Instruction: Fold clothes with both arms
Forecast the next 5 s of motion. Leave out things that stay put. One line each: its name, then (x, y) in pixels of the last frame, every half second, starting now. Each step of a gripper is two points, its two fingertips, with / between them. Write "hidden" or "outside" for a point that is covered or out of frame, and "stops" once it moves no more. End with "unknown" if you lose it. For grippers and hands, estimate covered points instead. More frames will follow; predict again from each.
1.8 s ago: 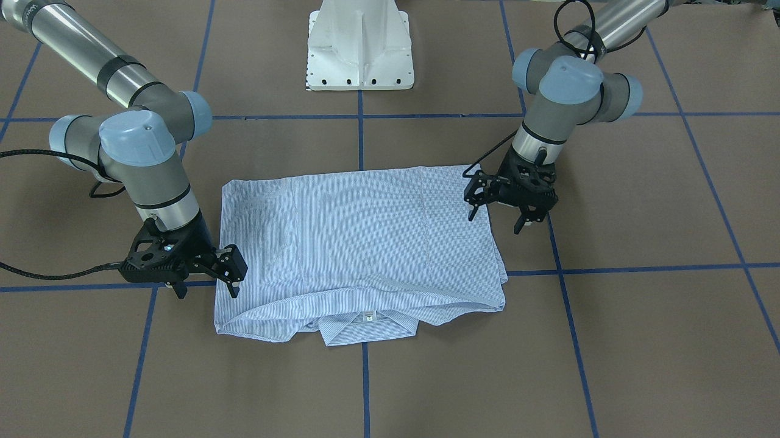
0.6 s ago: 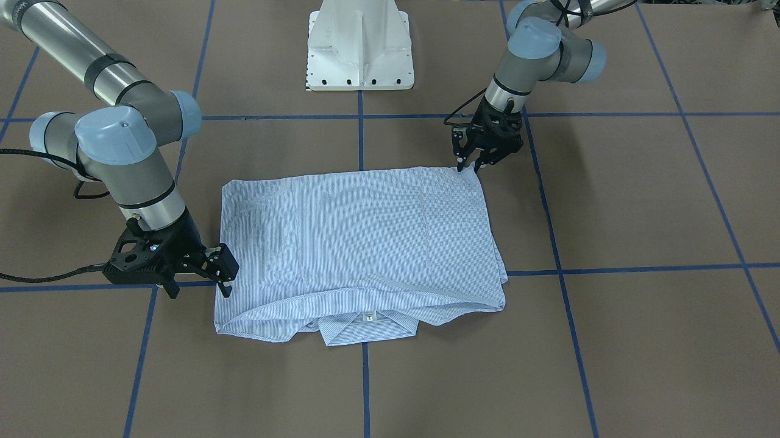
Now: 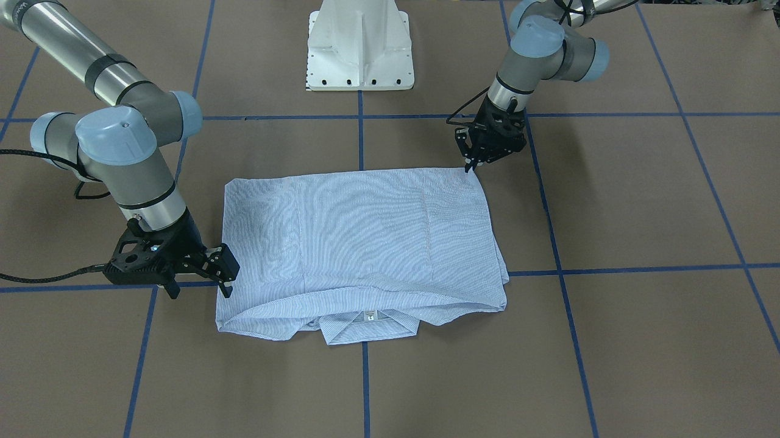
light blue striped shirt: (363, 252) (393, 275) (420, 296) stops
robot's left gripper: (478, 179)/(478, 179) (552, 263)/(552, 263) (546, 364)/(546, 364) (517, 395)/(502, 392) (542, 332)/(494, 319) (553, 296)/(504, 282) stops
robot's right gripper: (229, 295)/(180, 296) (232, 294)/(183, 296) (242, 284)/(193, 287) (272, 258)/(225, 261) (320, 218)/(277, 212) (345, 192)/(313, 179) (347, 192)/(322, 180) (347, 202)/(325, 191) (345, 200)/(322, 189) (345, 196)/(333, 190) (344, 195)/(338, 192)

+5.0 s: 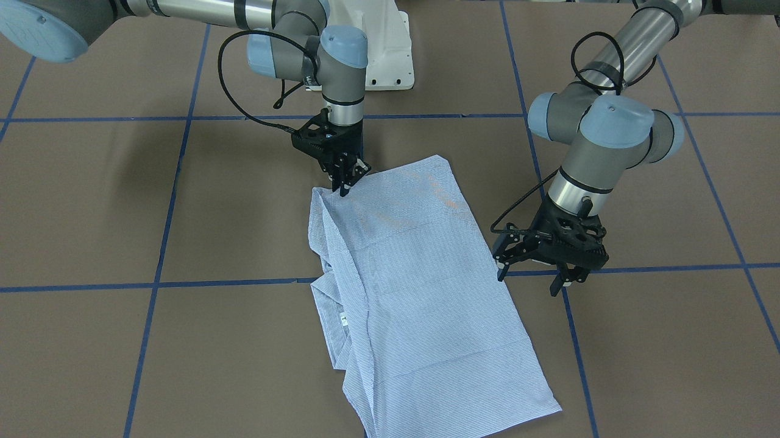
light blue striped shirt: (420, 301) (410, 294) (399, 288) (393, 285) (393, 285) (392, 284) (389, 275) (385, 267) (381, 255) (377, 241) (377, 244)
robot's left gripper: (549, 293)/(501, 279) (541, 289)/(493, 275) (493, 226)/(451, 213) (443, 145)/(411, 139) (425, 134)/(409, 135) (415, 136)/(400, 138) (412, 143)/(400, 145) (399, 131)/(399, 131) (389, 75)/(388, 75) (414, 110)/(414, 110) (439, 204)/(438, 204)
robot's right gripper: (345, 196)/(336, 191) (337, 197)/(337, 196) (312, 176)/(312, 175) (313, 162)/(313, 162) (314, 161)/(314, 161) (314, 160)/(314, 160) (315, 160)/(314, 160) (318, 135)/(317, 135) (312, 73)/(312, 73) (308, 103)/(307, 102) (336, 193)/(336, 193)

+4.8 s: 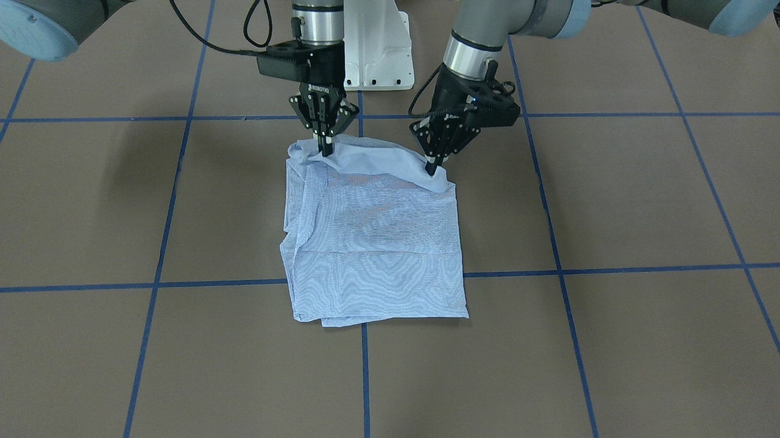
light blue striped shirt: (374, 232) (382, 265) (389, 296) (392, 306) stops
robot's left gripper: (432, 174)/(431, 174) (451, 251)/(451, 251) (466, 316)/(465, 316) (463, 355)/(460, 355) (482, 337)/(434, 337) (563, 240)/(509, 230) (664, 199)/(609, 189) outside/(760, 168) outside outside outside
robot's right gripper: (327, 154)/(326, 154) (354, 246)/(353, 246) (347, 274)/(346, 274) (338, 294)/(328, 289) (333, 300)/(287, 287) (207, 270)/(151, 267) (5, 228)/outside outside outside outside outside

